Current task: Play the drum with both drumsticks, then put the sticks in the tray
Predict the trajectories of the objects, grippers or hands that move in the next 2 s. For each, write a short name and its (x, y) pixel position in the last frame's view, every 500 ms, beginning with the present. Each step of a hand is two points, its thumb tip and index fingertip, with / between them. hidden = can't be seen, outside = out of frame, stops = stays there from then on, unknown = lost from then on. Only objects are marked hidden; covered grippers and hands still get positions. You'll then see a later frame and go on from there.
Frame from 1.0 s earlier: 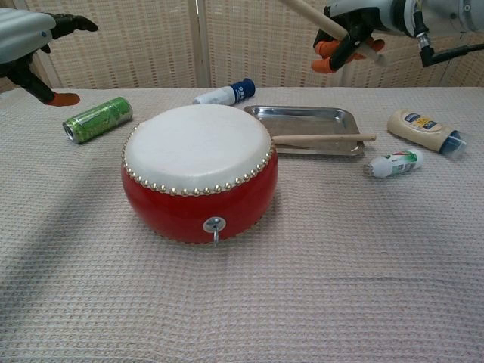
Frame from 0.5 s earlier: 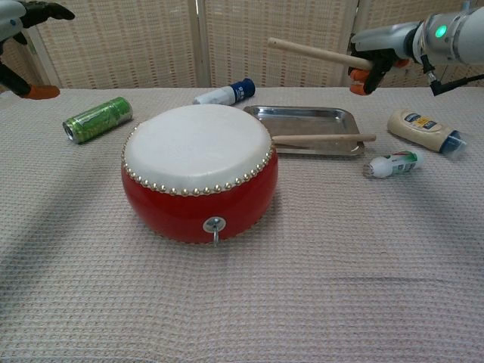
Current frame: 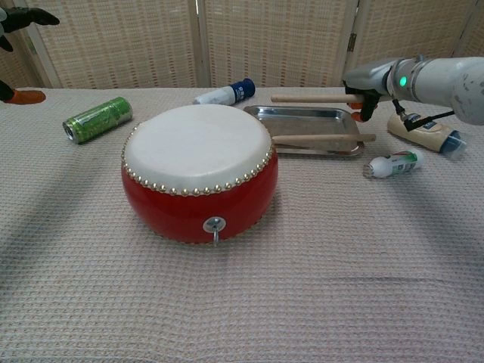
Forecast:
wooden drumstick: (327, 98) (314, 121) (317, 132) (318, 125) (321, 138)
left robot hand: (45, 97)/(59, 22) (36, 101)/(49, 26) (33, 96)/(45, 21) (4, 85)/(9, 8) outside
right robot hand: (353, 116)/(349, 104) (340, 123)/(334, 108) (346, 126)/(323, 88) (346, 100)/(319, 55) outside

